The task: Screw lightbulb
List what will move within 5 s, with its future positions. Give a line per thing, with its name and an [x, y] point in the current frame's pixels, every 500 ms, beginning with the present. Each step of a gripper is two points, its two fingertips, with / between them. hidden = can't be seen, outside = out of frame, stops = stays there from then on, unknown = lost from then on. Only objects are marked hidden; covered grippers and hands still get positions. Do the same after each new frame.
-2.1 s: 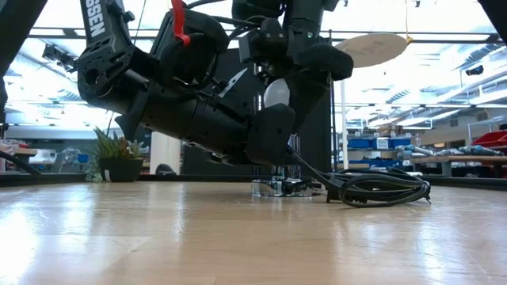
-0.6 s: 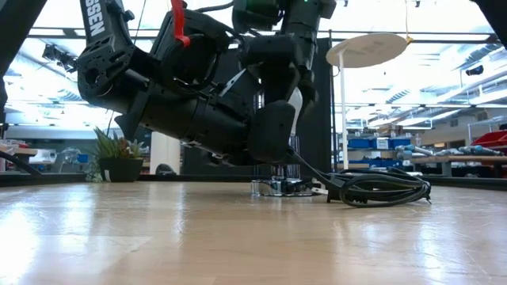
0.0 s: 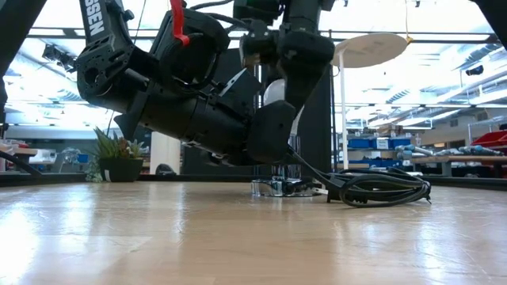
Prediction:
robot's right gripper: [288, 120]/[277, 129] [306, 116]/[260, 114] [292, 118]/[249, 114] [297, 126]/[255, 125] [291, 126]/[262, 126] [284, 125]/[268, 129] [276, 137]/[280, 141] [265, 139]/[293, 145] [259, 137]/[289, 143] [249, 107]/[285, 118] [283, 82]/[309, 84]

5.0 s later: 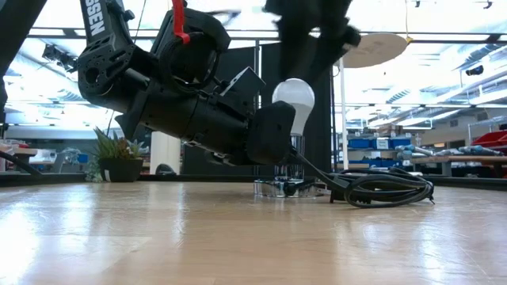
white light bulb: [292, 105] [291, 105] [289, 105] [295, 103] [298, 101] [303, 97] [305, 97] stops
chrome lamp base: [288, 169] [289, 169] [290, 169] [295, 170] [298, 170] [304, 170] stops
coiled black power cord: [379, 188] [379, 188] [380, 188] [389, 189] [391, 189] [401, 191] [402, 192] [405, 192] stops
robot's left gripper: [284, 166]/[301, 167] [284, 167]/[301, 166] [286, 167]/[303, 167] [291, 174]/[306, 173] [293, 175]/[308, 175] [300, 175]/[314, 175] [301, 176]/[315, 176] stops
robot's right gripper: [283, 82]/[309, 84] [317, 16]/[333, 19] [365, 110]/[375, 94] [347, 139]/[360, 139] [331, 105]/[335, 128] [316, 114]/[312, 126] [328, 152]/[315, 154] [332, 101]/[313, 114] [334, 103]/[313, 118] [322, 112]/[294, 124] [316, 117]/[289, 133]

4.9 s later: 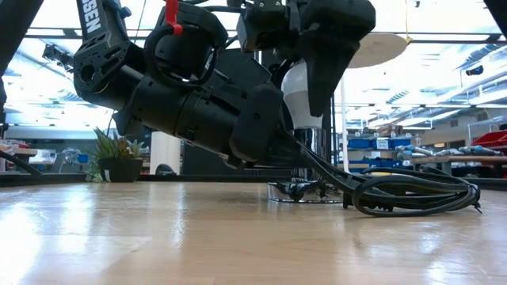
robot's right gripper: [315, 118]/[289, 132] [311, 112]/[293, 125] [296, 120]/[301, 129] [285, 124]/[309, 131] [281, 125]/[313, 132] [284, 121]/[314, 131] [275, 64]/[294, 81] [323, 48]/[296, 69] [353, 92]/[306, 100] [326, 96]/[274, 99] [334, 120]/[277, 121]

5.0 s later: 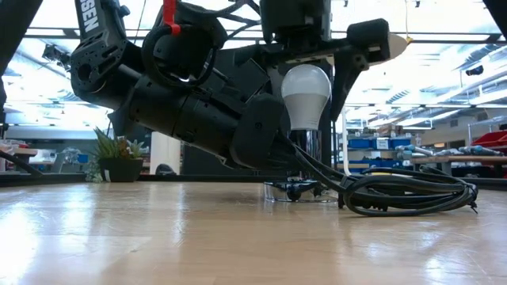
robot's right gripper: [334, 120]/[277, 121] [322, 120]/[284, 123] [316, 116]/[287, 123] [311, 123]/[311, 131] [291, 125]/[315, 134] [289, 125]/[316, 134] [289, 91]/[309, 109] [338, 55]/[316, 75] [347, 91]/[294, 87] [335, 119]/[278, 109] [326, 125]/[272, 118]

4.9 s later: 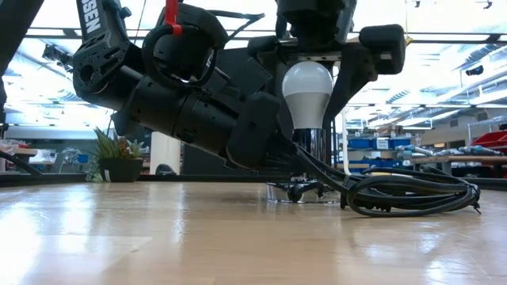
robot's left gripper: [303, 177]/[316, 179] [303, 177]/[315, 179] [302, 178]/[315, 179] [299, 179]/[313, 177] [298, 180]/[313, 177] [297, 183]/[312, 181] [299, 184]/[312, 184] [299, 185]/[312, 186] [296, 191]/[308, 191] stops
robot's right gripper: [327, 119]/[272, 112] [310, 125]/[277, 122] [298, 121]/[287, 128] [273, 116]/[296, 132] [273, 111]/[294, 128] [282, 37]/[295, 69] [333, 70]/[340, 92] [334, 108]/[332, 125] [308, 111]/[305, 128] [328, 102]/[316, 125] [336, 118]/[332, 136]

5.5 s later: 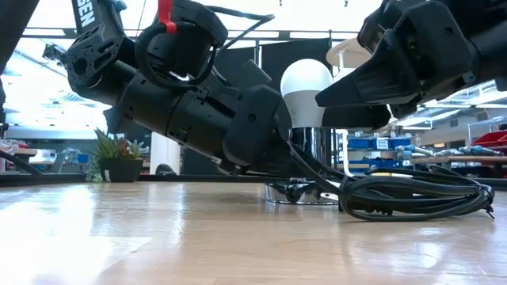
white light bulb: [307, 92] [303, 96] [306, 92] [298, 99] [302, 94] [299, 96] [302, 94] [306, 91] stops
chrome lamp base: [307, 169] [300, 169] [305, 169] [295, 169] [300, 169] [297, 169] [299, 169] [304, 169] stops
coiled black power cord: [412, 195] [402, 193] [411, 194] [392, 192] [405, 194] [399, 194] [400, 194] [407, 194] [410, 195] stops
robot's left gripper: [297, 192]/[309, 192] [290, 190]/[303, 191] [299, 189]/[310, 191] [288, 185]/[302, 187] [299, 189]/[310, 191] [285, 186]/[298, 189] [288, 194]/[299, 199] [297, 189]/[307, 195] stops
robot's right gripper: [317, 101]/[310, 121] [337, 103]/[331, 124] [311, 99]/[309, 122] [346, 77]/[331, 113] [310, 110]/[313, 132] [328, 61]/[315, 105] [345, 101]/[340, 115] [333, 92]/[322, 111] [305, 92]/[290, 109] [303, 106]/[291, 122] [301, 111]/[297, 122]

